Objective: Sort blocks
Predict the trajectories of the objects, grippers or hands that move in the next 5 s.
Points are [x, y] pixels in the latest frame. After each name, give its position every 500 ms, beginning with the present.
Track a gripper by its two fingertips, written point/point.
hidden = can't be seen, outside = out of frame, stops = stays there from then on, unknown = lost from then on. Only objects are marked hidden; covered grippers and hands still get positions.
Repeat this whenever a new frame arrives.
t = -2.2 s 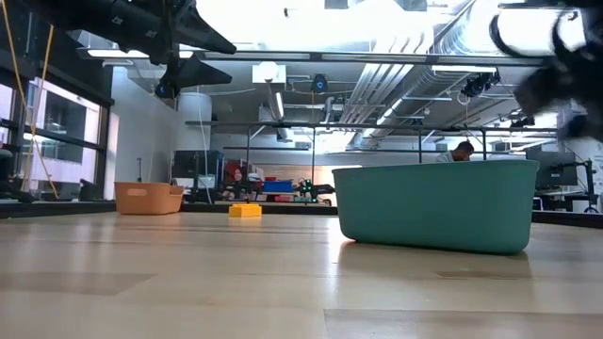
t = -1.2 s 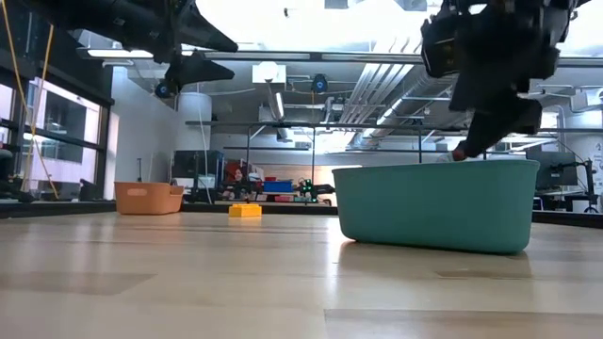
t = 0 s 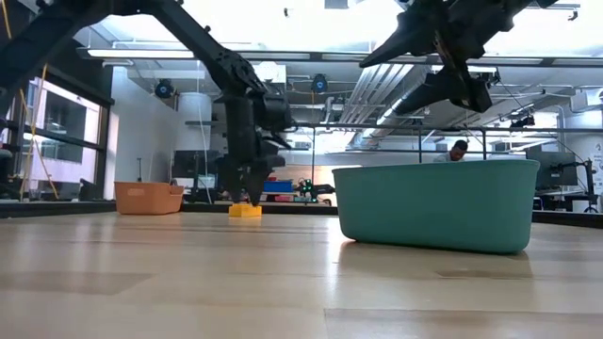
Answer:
long yellow block: [245, 210] [257, 190] [269, 169] [350, 126] [414, 91] hidden hidden hidden hidden hidden hidden
robot's left gripper: [237, 201]/[253, 204] [234, 216]/[249, 219] [259, 182]/[263, 180] [358, 68]/[358, 56] [408, 102]/[417, 86] [324, 65]/[328, 48] [251, 50]/[256, 23] [242, 60]/[250, 32] [247, 43]/[252, 10] outside [253, 35]/[258, 15]
robot's right gripper: [377, 86]/[395, 113] [374, 83]/[392, 111] [361, 58]/[375, 87] outside outside/[396, 0] [403, 64]/[420, 82] [439, 176]/[458, 175] [446, 222]/[465, 219] [455, 225]/[456, 225] [386, 139]/[386, 139] [299, 26]/[299, 26]

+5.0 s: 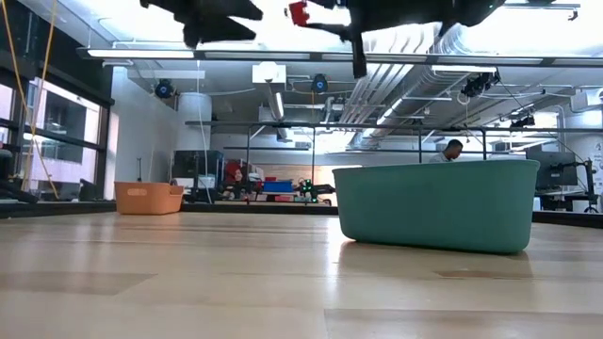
robot's left gripper: [253, 35]/[258, 15] outside outside outside outside outside [59, 61]/[59, 52] outside outside outside outside
robot's right gripper: [299, 26]/[299, 26] [312, 1]/[312, 1] outside outside outside outside outside outside stops

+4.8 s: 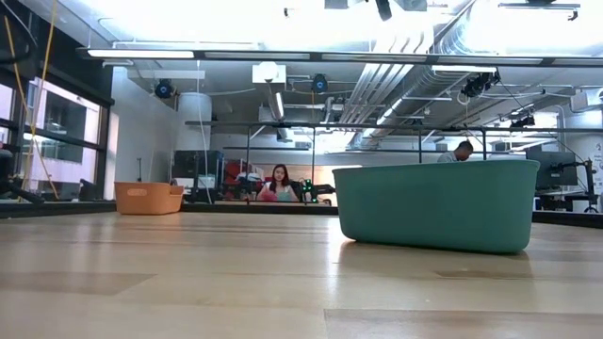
robot's left gripper: outside outside outside outside outside outside outside [33, 70]/[33, 70] [193, 48]/[193, 48] [170, 64]/[170, 64] [165, 73]/[165, 73]
robot's right gripper: outside outside outside outside outside outside outside/[325, 6] [426, 126]/[427, 126] [380, 23]/[380, 23] [375, 5]/[375, 5] [400, 9]/[400, 9]

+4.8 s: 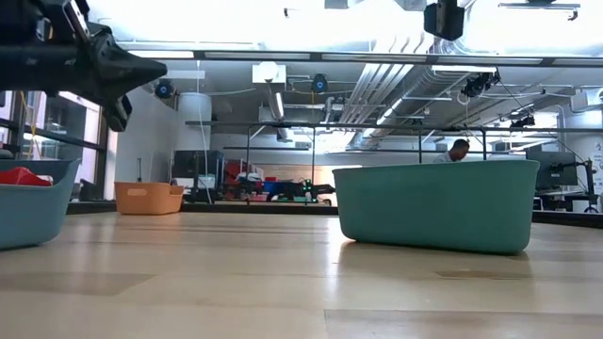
robot's left gripper: [167, 73]/[167, 73] [165, 72]/[165, 72] [165, 72]/[165, 72] [159, 96]/[159, 96] [152, 79]/[152, 79] [152, 78]/[152, 78] [150, 76]/[150, 76] [130, 63]/[130, 63] stops
robot's right gripper: outside [429, 23]/[429, 23] [467, 57]/[467, 57] [474, 75]/[474, 75] [472, 109]/[472, 109] [478, 73]/[478, 73] [477, 87]/[477, 87] stops

